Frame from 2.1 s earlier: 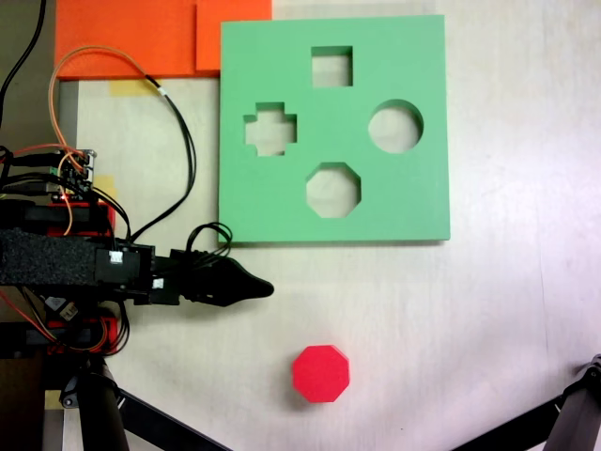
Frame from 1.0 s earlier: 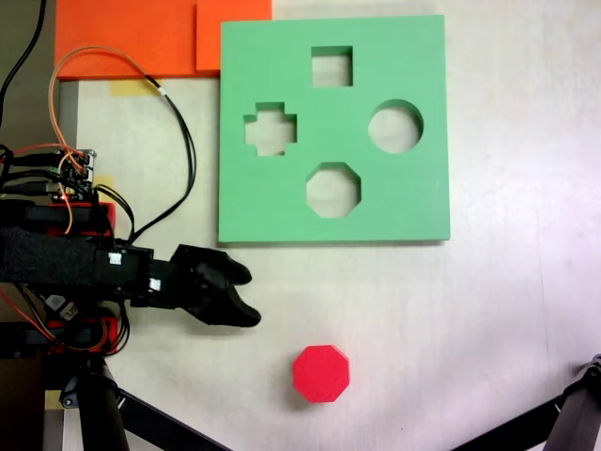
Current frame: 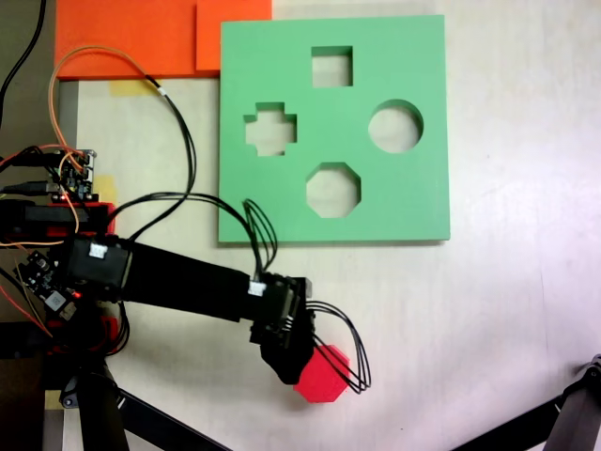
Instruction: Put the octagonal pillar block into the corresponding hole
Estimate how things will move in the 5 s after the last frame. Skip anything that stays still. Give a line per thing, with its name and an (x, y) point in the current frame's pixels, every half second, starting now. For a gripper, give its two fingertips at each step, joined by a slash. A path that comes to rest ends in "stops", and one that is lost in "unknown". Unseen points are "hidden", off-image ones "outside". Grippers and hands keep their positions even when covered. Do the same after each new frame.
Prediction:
red octagonal block: (321, 374) (321, 374) (321, 374) (321, 373) (322, 351) (326, 270) (324, 180) (327, 180) stops
black robot gripper: (308, 318)/(293, 381) (315, 329)/(305, 399) (323, 341)/(317, 417) (323, 345)/(322, 406) (321, 324)/(319, 385) (321, 234)/(312, 297) (317, 148)/(308, 207) (322, 149)/(314, 205) (326, 148)/(319, 204) stops

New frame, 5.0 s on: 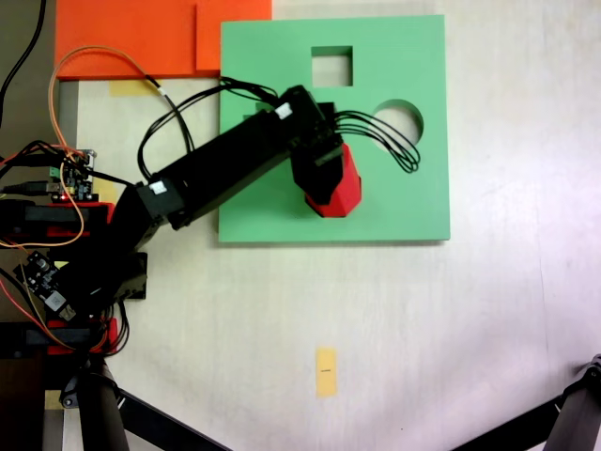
black robot gripper: (327, 148)/(322, 204) (323, 146)/(324, 203) (313, 149)/(312, 208) (309, 154)/(303, 213) (311, 143)/(310, 202) (312, 140)/(315, 199) (315, 138)/(318, 198) (320, 143)/(321, 201) (325, 147)/(323, 203) stops

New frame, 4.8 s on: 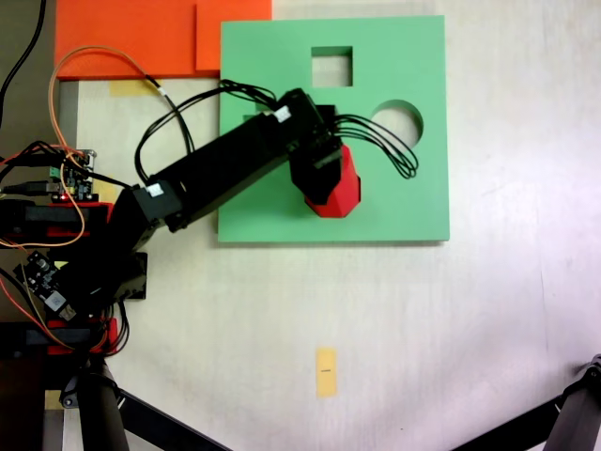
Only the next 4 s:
black robot gripper: (327, 148)/(319, 204) (328, 150)/(322, 211) (329, 152)/(325, 218) (322, 145)/(323, 219) (280, 133)/(287, 209) (244, 218)/(239, 252) (295, 272)/(311, 290) (281, 271)/(288, 277) (272, 270)/(274, 270)

